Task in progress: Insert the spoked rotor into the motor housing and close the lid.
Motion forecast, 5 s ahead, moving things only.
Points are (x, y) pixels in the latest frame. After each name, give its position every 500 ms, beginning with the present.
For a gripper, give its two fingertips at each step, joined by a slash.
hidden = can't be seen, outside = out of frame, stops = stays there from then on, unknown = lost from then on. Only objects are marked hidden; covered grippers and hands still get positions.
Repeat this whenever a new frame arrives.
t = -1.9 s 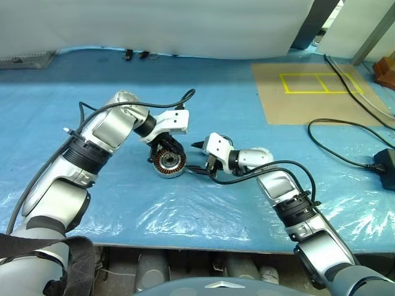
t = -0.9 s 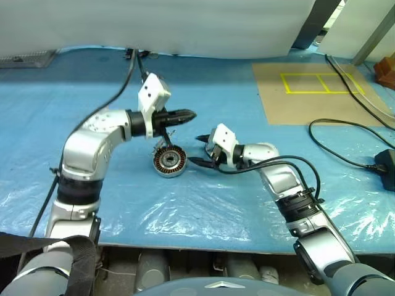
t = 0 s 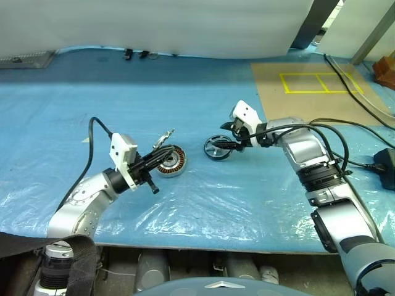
round silver motor housing: (170, 162) (170, 160) (169, 159) (169, 159) (169, 159) (169, 159) (169, 159) (169, 159) (169, 159) (166, 154) (165, 152)
spoked rotor: (218, 147) (218, 147) (217, 147) (217, 145) (217, 144) (212, 145) (193, 152) (181, 153) (173, 154) (168, 148) (164, 145)
round silver lid: (164, 140) (164, 140) (162, 139) (162, 139) (162, 139) (162, 139) (162, 139) (162, 139) (162, 139) (159, 133) (157, 131)
left gripper: (175, 147)/(173, 149) (155, 157)/(154, 158) (152, 166)/(152, 168) (151, 170)/(151, 172) (149, 174)/(149, 175) (148, 176)/(148, 177) (149, 172)/(149, 173) (149, 171)/(149, 173) (150, 172)/(150, 174) (152, 171)/(152, 173) (151, 175)/(151, 177)
right gripper: (212, 144)/(220, 127) (217, 150)/(217, 131) (223, 151)/(221, 133) (221, 149)/(219, 135) (219, 148)/(217, 137) (213, 149)/(210, 139) (195, 156)/(191, 144) (184, 158)/(180, 146) (176, 158)/(173, 147) (173, 153)/(170, 143) (170, 151)/(167, 140)

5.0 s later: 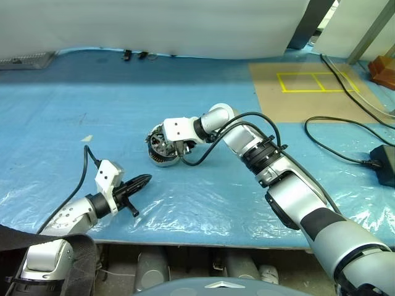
left gripper: (151, 175)/(151, 177) (152, 179)/(152, 181) (152, 178)/(152, 180) (154, 176)/(154, 178) (157, 170)/(157, 172) (156, 168)/(156, 170) (155, 169)/(155, 171) (153, 168)/(153, 170) (150, 165)/(150, 167) (147, 163)/(148, 165) (141, 161)/(142, 163)
right gripper: (170, 151)/(167, 140) (170, 152)/(168, 140) (171, 152)/(168, 139) (165, 149)/(163, 134) (165, 143)/(164, 138) (161, 145)/(162, 143) (162, 148)/(163, 145) (157, 147)/(158, 145) (156, 146)/(157, 144) (157, 143)/(157, 141) (159, 145)/(160, 142)

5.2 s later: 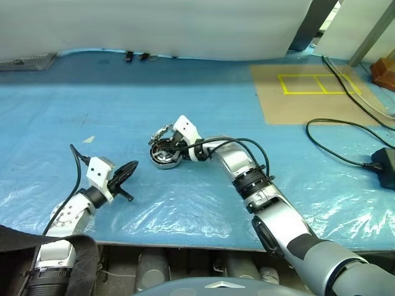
round silver motor housing: (166, 154) (166, 154) (167, 154) (166, 154) (166, 154) (166, 153) (165, 153) (163, 155) (161, 158) (159, 160) (158, 160)
round silver lid: (160, 133) (160, 133) (164, 138) (168, 148) (167, 146) (166, 148) (165, 149) (163, 151) (161, 154) (159, 157) (158, 158)
left gripper: (137, 161)/(138, 163) (148, 120)/(148, 121) (177, 133)/(176, 135) (175, 154)/(175, 156) (157, 156)/(157, 158) (149, 153)/(150, 154) (141, 149)/(143, 150) (141, 149)/(142, 150) stops
right gripper: (160, 147)/(161, 144) (178, 165)/(179, 163) (183, 161)/(184, 159) (182, 137)/(184, 134) (157, 128)/(167, 117) (157, 141)/(167, 127) (157, 152)/(165, 136) (154, 155)/(163, 141) (151, 158)/(160, 146) (148, 162)/(157, 151) (146, 162)/(156, 152)

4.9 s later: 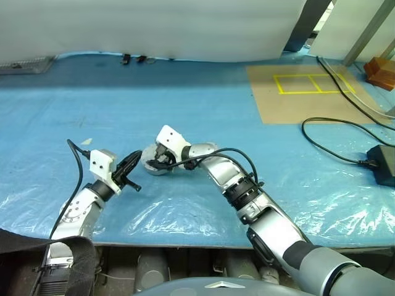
left gripper: (141, 150)/(142, 152) (148, 152)/(149, 154) (157, 152)/(157, 154) (161, 155)/(161, 157) (165, 155)/(164, 158) (163, 156)/(163, 158) (162, 157)/(161, 159) (160, 157)/(160, 160) stops
right gripper: (146, 162)/(156, 151) (147, 163)/(157, 152) (149, 165)/(157, 153) (151, 168)/(159, 153) (151, 170)/(159, 145) (154, 166)/(162, 149) (156, 164)/(164, 157) (158, 161)/(165, 165) (166, 163)/(170, 167) (165, 165)/(169, 168) (157, 160)/(165, 166)

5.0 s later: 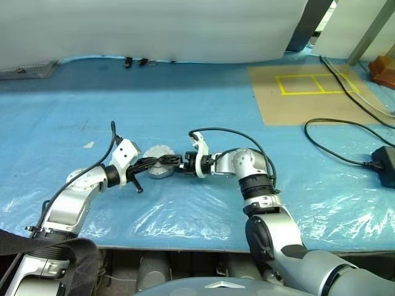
round silver motor housing: (160, 163) (159, 163) (157, 162) (156, 162) (154, 149) (152, 133) (149, 125) (146, 131) (143, 138) (123, 134) (89, 123)
round silver lid: (160, 160) (159, 160) (157, 159) (156, 159) (153, 146) (151, 131) (149, 122) (146, 129) (143, 136) (123, 131) (89, 120)
left gripper: (158, 158)/(157, 161) (157, 157)/(156, 159) (156, 155)/(155, 157) (155, 152)/(154, 155) (153, 148)/(152, 149) (148, 145)/(149, 144) (145, 140)/(146, 139) (146, 134)/(146, 138) (146, 129)/(145, 138) (126, 124)/(125, 133) (89, 115)/(91, 124)
right gripper: (157, 160)/(165, 166) (160, 158)/(167, 165) (162, 158)/(168, 164) (164, 157)/(169, 163) (164, 144)/(168, 151) (164, 130)/(168, 138) (164, 122)/(167, 131) (161, 127)/(164, 136) (158, 132)/(162, 141) (161, 123)/(165, 130) (167, 104)/(169, 109)

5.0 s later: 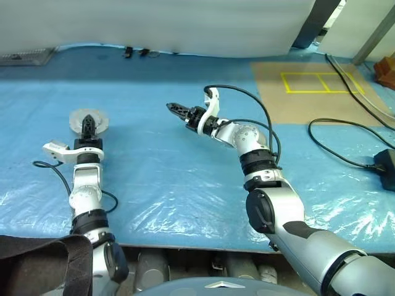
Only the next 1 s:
round silver motor housing: (89, 123) (84, 130) (79, 137)
round silver lid: (89, 120) (83, 127) (77, 134)
left gripper: (89, 115)/(91, 124) (75, 126)/(81, 136) (60, 137)/(72, 147)

